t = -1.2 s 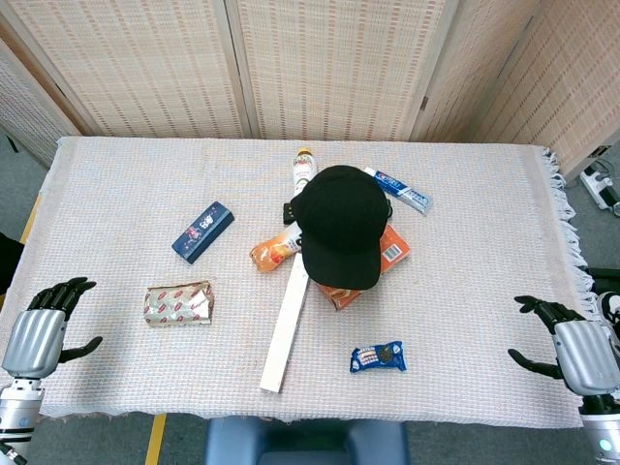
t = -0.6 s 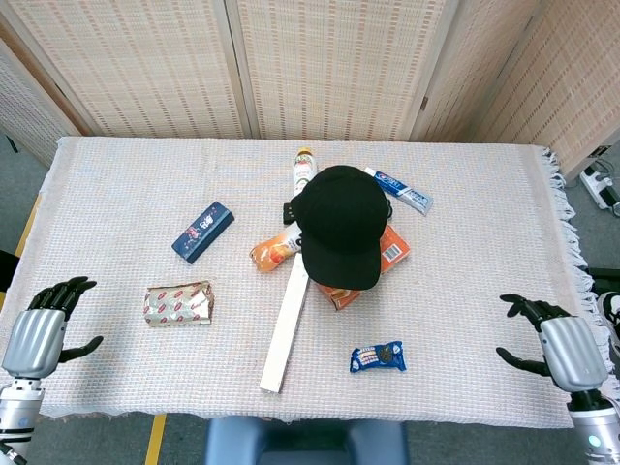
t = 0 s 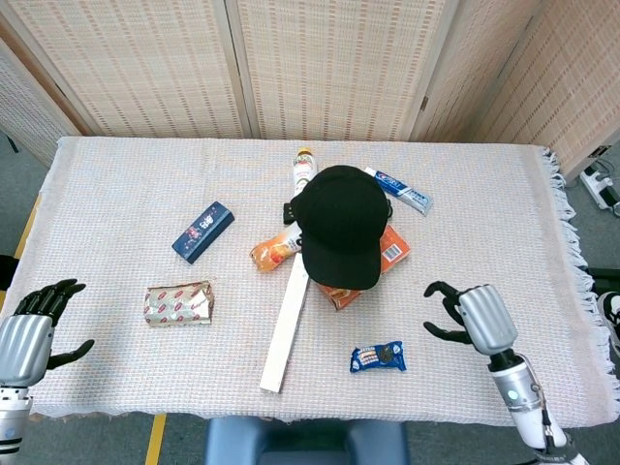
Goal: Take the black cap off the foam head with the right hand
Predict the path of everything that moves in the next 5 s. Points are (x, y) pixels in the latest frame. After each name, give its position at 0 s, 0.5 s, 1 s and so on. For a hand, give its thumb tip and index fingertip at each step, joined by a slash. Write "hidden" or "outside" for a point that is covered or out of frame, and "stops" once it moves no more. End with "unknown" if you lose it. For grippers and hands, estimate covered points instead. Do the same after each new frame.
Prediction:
black baseball cap: (341, 226) (340, 226) (339, 225) (343, 221) (350, 205) (360, 173) (404, 168) (436, 203) (435, 231) (431, 243) (432, 248)
left robot hand: (93, 341)/(85, 285) (94, 342)/(87, 285) (92, 340)/(84, 284) (93, 340)/(85, 284) (97, 338)/(89, 283) (101, 339)/(96, 283) (107, 339)/(103, 284) (109, 342)/(106, 287) stops
right robot hand: (424, 324)/(425, 294) (378, 301)/(379, 273) (361, 287)/(363, 255) (369, 276)/(365, 254) (388, 246)/(388, 232) (399, 199)/(400, 185) (438, 188)/(437, 175) (466, 231)/(465, 219) (459, 265)/(457, 251) (446, 289)/(453, 245) (472, 331)/(491, 265)

